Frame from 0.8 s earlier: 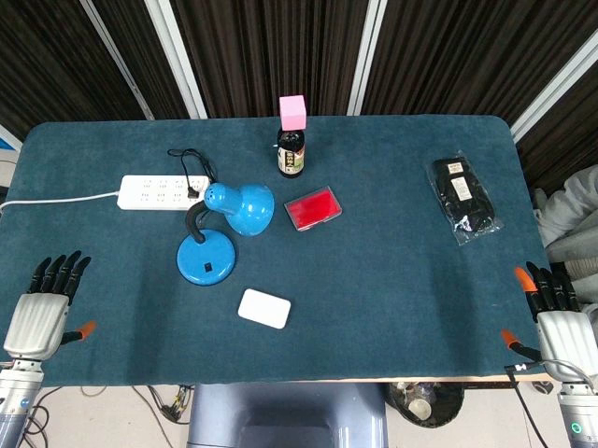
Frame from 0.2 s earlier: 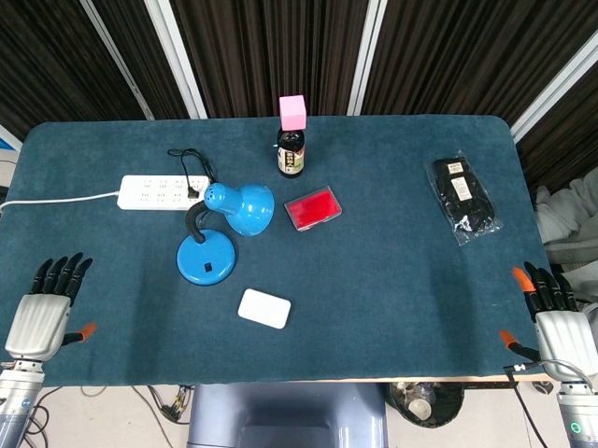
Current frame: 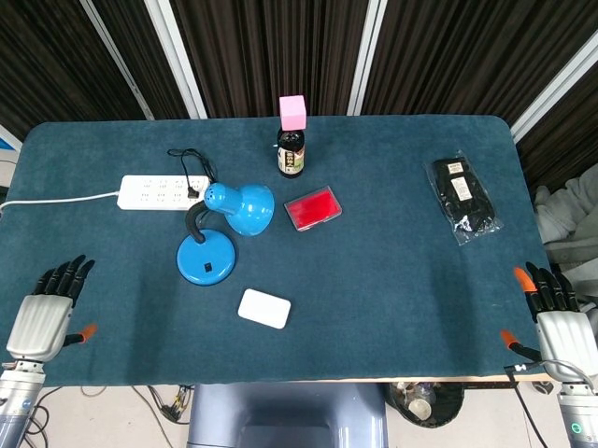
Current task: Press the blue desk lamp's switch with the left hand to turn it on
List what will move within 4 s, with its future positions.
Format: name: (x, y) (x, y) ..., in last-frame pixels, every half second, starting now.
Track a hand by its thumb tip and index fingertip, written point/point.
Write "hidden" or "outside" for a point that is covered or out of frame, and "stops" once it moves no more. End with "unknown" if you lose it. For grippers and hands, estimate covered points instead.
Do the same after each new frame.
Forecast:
left robot hand: (95, 326)/(94, 260) (129, 303)/(143, 259) (178, 302)/(193, 262) (188, 304)/(203, 264) (192, 307)/(207, 267) (192, 309)/(208, 268) (194, 303)/(209, 259) (167, 299)/(177, 246) (123, 312)/(128, 248)

